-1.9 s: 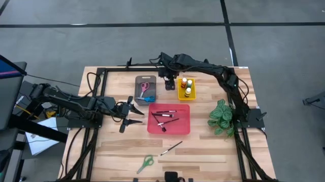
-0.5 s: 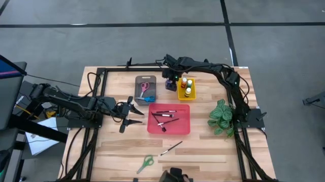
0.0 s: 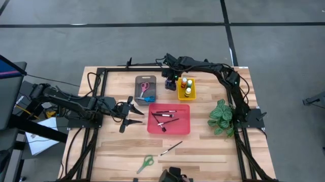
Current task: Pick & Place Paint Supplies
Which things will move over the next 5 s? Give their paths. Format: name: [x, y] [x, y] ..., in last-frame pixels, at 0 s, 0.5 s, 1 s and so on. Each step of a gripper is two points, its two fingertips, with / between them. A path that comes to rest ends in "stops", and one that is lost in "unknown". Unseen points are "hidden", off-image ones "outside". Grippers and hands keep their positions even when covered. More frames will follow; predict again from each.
purple paint bottle with white cap: [169, 82] [170, 81] [167, 80] [163, 90] [164, 113] [161, 110] [158, 108] [156, 105] stops
robot's left gripper: [144, 115]/[142, 122] [144, 115]/[142, 122] [144, 111]/[143, 118] [156, 112]/[155, 120] [159, 109]/[157, 121] [156, 100]/[157, 113] [156, 101]/[157, 112] [156, 102]/[157, 111] [156, 102]/[157, 109] [156, 102]/[157, 108] [156, 100]/[157, 105]
robot's right gripper: [167, 87]/[168, 80] [167, 85]/[168, 82] [167, 80]/[167, 77] [162, 94]/[161, 89] [165, 115]/[162, 109] [162, 109]/[160, 104] [159, 108]/[158, 102] [156, 108]/[154, 103] [156, 109]/[154, 103] [156, 109]/[154, 103] [154, 107]/[153, 98]

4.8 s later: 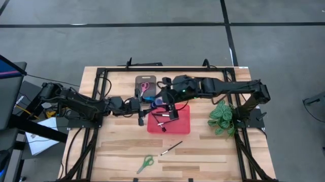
purple paint bottle with white cap: [157, 103] [156, 106] [154, 109] [152, 112] [149, 111] [148, 109] [146, 107] [146, 105] [153, 109] [157, 112] [157, 114]
robot's left gripper: [156, 102]/[157, 107] [156, 102]/[156, 108] [154, 111]/[153, 116] [154, 111]/[153, 116] [154, 110]/[153, 116] [153, 110]/[152, 116] [139, 101]/[136, 105] [149, 102]/[146, 107] [160, 110]/[156, 116] [163, 112]/[159, 117] [162, 114]/[158, 119]
robot's right gripper: [155, 106]/[154, 99] [158, 110]/[157, 102] [163, 112]/[162, 105] [155, 113]/[155, 108] [152, 112]/[151, 107] [153, 114]/[152, 109] [158, 125]/[157, 121] [159, 121]/[161, 117] [161, 123]/[165, 120] [162, 126]/[166, 124] [162, 124]/[164, 124]

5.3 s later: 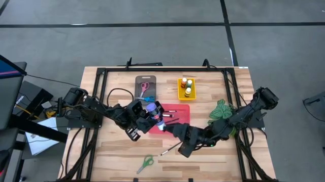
purple paint bottle with white cap: [156, 116] [156, 117] [156, 120] [157, 123] [157, 125] [157, 127] [158, 131] [164, 133] [166, 133] [169, 121] [181, 83]
robot's left gripper: [162, 116]/[157, 121] [161, 117]/[157, 122] [163, 123]/[159, 128] [163, 126]/[159, 131] [163, 127]/[159, 132] [163, 128]/[158, 133] [164, 132]/[159, 136] [170, 134]/[166, 139] [171, 136]/[167, 141] [171, 117]/[167, 128] [155, 97]/[156, 108]
robot's right gripper: [161, 127]/[164, 128] [160, 127]/[162, 130] [161, 128]/[162, 131] [161, 129]/[162, 134] [161, 130]/[162, 134] [162, 132]/[162, 134] [161, 137]/[162, 141] [161, 141]/[161, 146] [161, 140]/[161, 144] [163, 132]/[164, 135] [174, 96]/[177, 94]

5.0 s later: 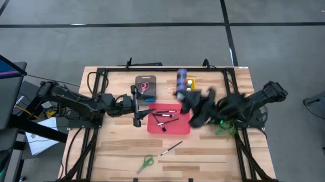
purple paint bottle with white cap: [181, 83] [182, 81] [183, 79] [185, 82] [185, 99] [180, 132] [180, 151] [180, 158] stops
robot's left gripper: [155, 97]/[156, 108] [148, 97]/[150, 107] stops
robot's right gripper: [174, 96]/[177, 94] [182, 49]/[186, 44] [174, 70]/[176, 66] [183, 78]/[186, 75] [181, 95]/[183, 92] [177, 132]/[178, 128] [175, 157]/[175, 152] [176, 159]/[176, 155] [177, 161]/[177, 151] [180, 161]/[180, 152] [180, 163]/[179, 155]

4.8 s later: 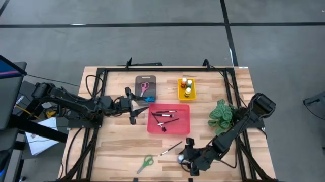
purple paint bottle with white cap: [180, 159] [180, 159] [180, 159] [180, 159] [180, 158] [180, 159] [180, 159] [180, 159] [180, 159] [179, 141] [177, 108]
robot's right gripper: [179, 163]/[178, 154] [180, 163]/[179, 155] [178, 162]/[178, 153] [178, 160]/[178, 153] [179, 161]/[179, 155] [179, 161]/[179, 155] [180, 161]/[179, 155] [180, 162]/[179, 155] [179, 161]/[179, 157] [177, 147]/[177, 142] [175, 107]/[177, 104]

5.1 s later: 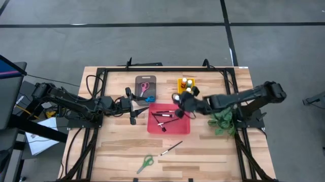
purple paint bottle with white cap: [176, 100] hidden hidden hidden hidden hidden hidden hidden hidden [185, 88] [185, 88]
robot's right gripper: [175, 100]/[177, 97] [175, 92]/[178, 90] [181, 88]/[185, 87] [181, 87]/[184, 86] [181, 88]/[184, 87] [180, 88]/[183, 87] [178, 89]/[186, 87] [179, 87]/[185, 86] [177, 95]/[181, 91] [179, 116]/[181, 109] [194, 125]/[196, 118]

